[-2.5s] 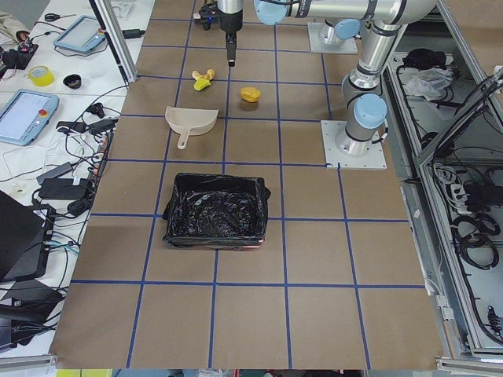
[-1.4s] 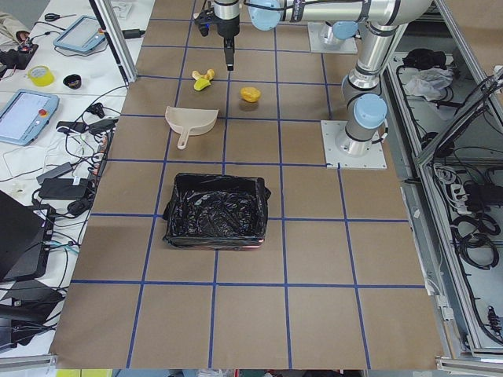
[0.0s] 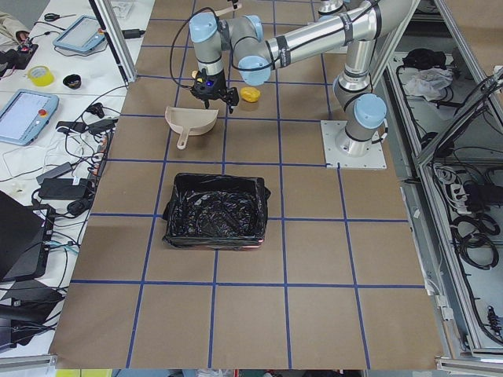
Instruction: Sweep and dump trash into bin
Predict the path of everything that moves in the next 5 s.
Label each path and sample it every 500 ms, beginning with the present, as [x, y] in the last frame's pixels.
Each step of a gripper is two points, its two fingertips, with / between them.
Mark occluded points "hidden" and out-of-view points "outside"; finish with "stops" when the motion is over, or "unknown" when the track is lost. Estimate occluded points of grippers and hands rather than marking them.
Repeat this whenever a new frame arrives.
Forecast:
beige dustpan: [190, 123] [190, 123] [190, 123] [190, 123] [190, 123] [191, 118] [192, 112] [193, 106] stops
beige hand brush with black bristles: [217, 13] [216, 14] [216, 15] [215, 15] [215, 16] [216, 20] [217, 25] [218, 30] [221, 50] hidden hidden
robot's left gripper: [231, 111]/[209, 107] [214, 123]/[192, 119] [198, 133]/[176, 128] [196, 139]/[174, 134] [194, 142]/[174, 138] [187, 142]/[180, 140] [185, 132]/[177, 130] [186, 120]/[178, 118] stops
robot's right gripper: [235, 9]/[229, 2] [235, 12]/[230, 5] [235, 13]/[232, 9] [235, 12]/[232, 10] [233, 11]/[232, 9] [233, 9]/[233, 6] [236, 20]/[236, 17] [237, 35]/[239, 32] [240, 52]/[242, 49] [234, 69]/[236, 67] [220, 88]/[222, 87]

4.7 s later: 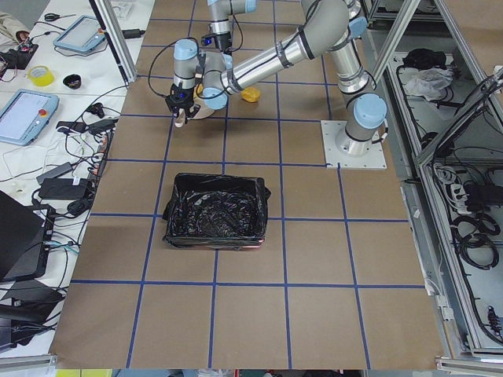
beige dustpan: [193, 108] [193, 107] [193, 107] [195, 107] [203, 109] [221, 113] [236, 116] [241, 117] [242, 117] [241, 114] [241, 110]
beige hand brush with black bristles: hidden hidden [201, 78] [214, 71] [222, 66] hidden hidden hidden [253, 90] [245, 88] [242, 64]
orange bread roll: [250, 94] [250, 94] [250, 94] [250, 94] [250, 94] [250, 94] [250, 94] [250, 95] [253, 101] [257, 106] [256, 101]
robot's left gripper: [186, 123]/[178, 121] [185, 123]/[178, 121] [185, 122]/[177, 120] [186, 121]/[178, 119] [190, 127]/[183, 125] [206, 133]/[199, 131] [230, 134]/[222, 132] [238, 135]/[231, 132] stops
robot's right gripper: [228, 78]/[229, 77] [217, 91]/[219, 89] [217, 85]/[219, 83] [231, 69]/[232, 66] [239, 69]/[240, 65] [253, 77]/[255, 73] [271, 82]/[274, 78] [280, 81]/[281, 77] [278, 86]/[278, 82] [270, 92]/[269, 90] [271, 79]/[271, 76]

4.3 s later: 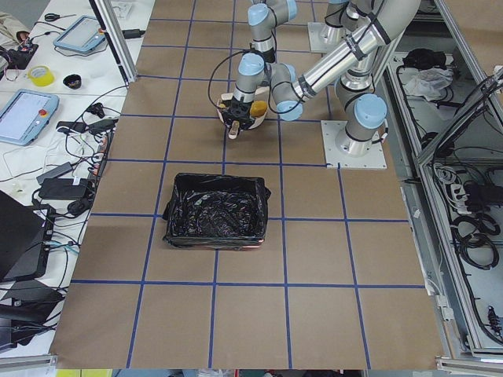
beige dustpan: [241, 116] [241, 111] [241, 107] [235, 99] [215, 85] [215, 112] [217, 144] [210, 160] [197, 176] [185, 193] [177, 193]
beige hand brush with black bristles: [246, 97] [243, 73] [240, 50] [235, 27] [223, 10] [218, 11] [215, 13] [215, 14] stops
yellow sponge piece: hidden hidden hidden hidden [198, 80] [195, 105] [195, 135] [193, 152] [190, 171] [187, 191] [186, 194]
pale croissant: [228, 105] [228, 100] [228, 96] [222, 88] [200, 76] [198, 101] [199, 131] [200, 148] [201, 168] [203, 187] [208, 193]
orange bread roll: [257, 108] [256, 103] [255, 97] [250, 89] [231, 76] [234, 109] [237, 145] [232, 163] [224, 182] [217, 201] [224, 205]
robot's left gripper: [237, 134]/[230, 132] [237, 134]/[230, 131] [240, 133]/[232, 131] [237, 120]/[230, 118] [214, 108]/[205, 106] [209, 137]/[200, 134] [209, 173]/[199, 169] [189, 204]/[179, 198] [160, 223]/[152, 215] [144, 207]/[139, 197] [136, 184]/[135, 173]
robot's right gripper: [273, 90]/[272, 87] [268, 87]/[268, 84] [275, 62]/[275, 58] [256, 32]/[257, 28] [243, 9]/[243, 6] [235, 9]/[235, 6] [233, 12]/[233, 9] [233, 13]/[233, 11] [233, 14]/[233, 11] [230, 13]/[230, 5] outside

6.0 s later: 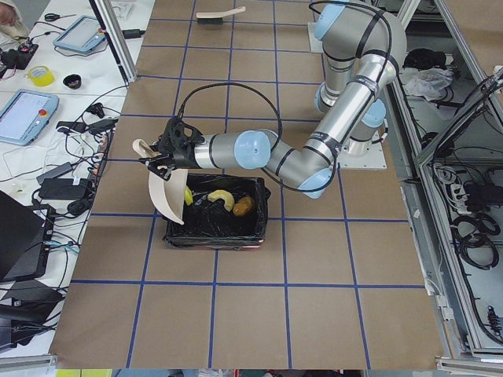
beige dustpan: [165, 188] [175, 163] [184, 137] [194, 111] [187, 110] [191, 117] [189, 119] [189, 119] [190, 117] stops
robot's left gripper: [141, 161]/[144, 150] [145, 155]/[146, 143] [156, 136]/[152, 126] [167, 115]/[160, 108] [178, 130]/[169, 126] [184, 136]/[176, 133] [183, 137]/[175, 134] [184, 135]/[176, 133] [185, 134]/[177, 132] stops

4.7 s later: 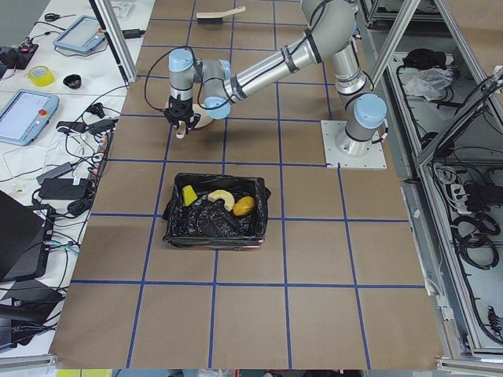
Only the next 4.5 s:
robot's left gripper: [186, 133]/[179, 132] [190, 133]/[182, 132] [189, 134]/[181, 132] [187, 134]/[179, 132] [187, 125]/[174, 120] [183, 93]/[173, 82] [202, 71]/[198, 57] [226, 66]/[222, 50] [233, 68]/[231, 52] [235, 70]/[233, 54]

